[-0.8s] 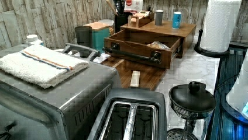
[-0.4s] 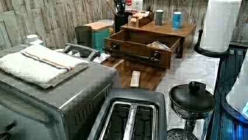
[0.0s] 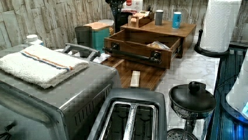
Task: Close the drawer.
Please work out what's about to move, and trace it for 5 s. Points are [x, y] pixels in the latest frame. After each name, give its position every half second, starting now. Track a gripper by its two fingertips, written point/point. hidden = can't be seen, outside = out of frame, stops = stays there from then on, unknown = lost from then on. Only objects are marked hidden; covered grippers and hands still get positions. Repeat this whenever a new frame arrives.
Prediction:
wooden drawer with black handle: [143, 48] [143, 48] [143, 48] [143, 48] [143, 48] [143, 48] [143, 48] [143, 47] [145, 46] [147, 44] [151, 41]
black robot gripper: [118, 23]/[116, 22] [119, 33]/[117, 32] [117, 37]/[115, 36] [113, 46]/[111, 45] [114, 57]/[112, 56] [118, 68]/[116, 67] [121, 74]/[119, 73] [126, 70]/[124, 70] [132, 65]/[130, 64] [138, 57]/[135, 56] [143, 51]/[141, 50]

